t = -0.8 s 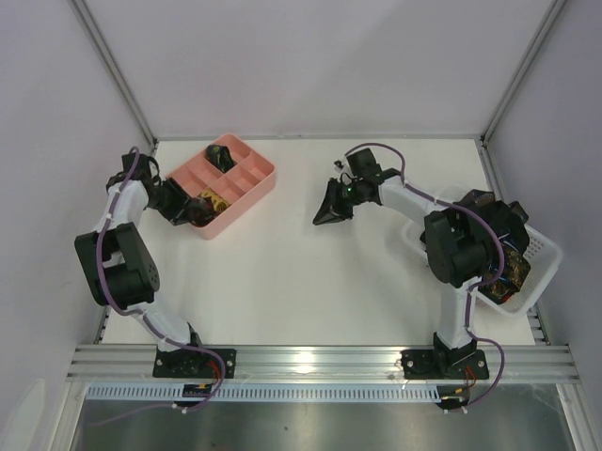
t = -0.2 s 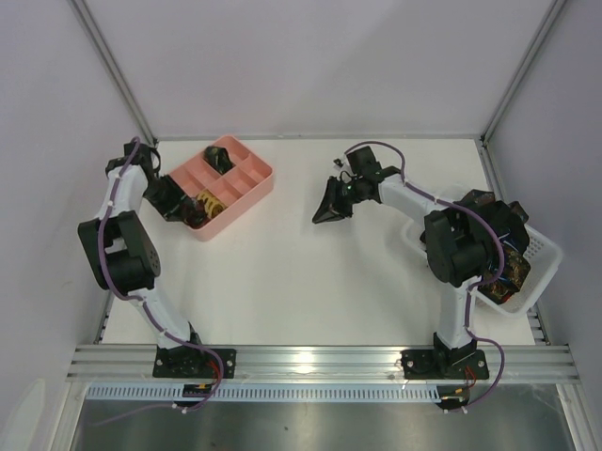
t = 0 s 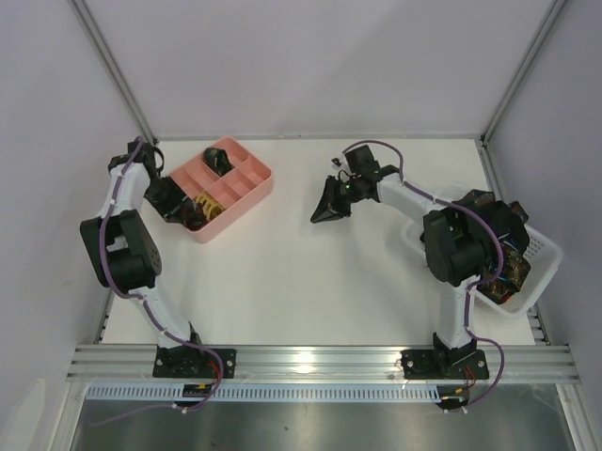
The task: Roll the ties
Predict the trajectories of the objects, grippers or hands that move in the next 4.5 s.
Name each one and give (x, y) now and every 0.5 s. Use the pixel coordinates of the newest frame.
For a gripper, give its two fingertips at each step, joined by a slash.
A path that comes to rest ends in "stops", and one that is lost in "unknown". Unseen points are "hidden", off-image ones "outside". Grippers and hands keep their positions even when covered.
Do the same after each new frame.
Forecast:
yellow patterned rolled tie: (209, 206) (204, 211) (202, 214) (201, 214) (200, 215) (198, 215) (198, 215) (198, 215) (198, 215) hidden
dark red rolled tie: (193, 216) (188, 222) (186, 225) (184, 225) (182, 225) (180, 225) (180, 225) (180, 225) (180, 225) hidden
robot's left gripper: (184, 223)/(193, 215) (184, 236)/(194, 229) (182, 238)/(192, 232) (178, 238)/(193, 229) (173, 234)/(193, 222) (173, 229)/(195, 213) (178, 215)/(185, 210) (177, 227)/(180, 224) (172, 220)/(180, 212) (234, 231)/(256, 219)
robot's right gripper: (312, 220)/(313, 221) (310, 224)/(311, 225) (313, 225)/(314, 225) (314, 225)/(315, 226) (314, 226)/(315, 227) (313, 226)/(315, 227) (312, 227)/(313, 228) (315, 234)/(316, 235) (315, 235)/(316, 235) (330, 232)/(348, 235)

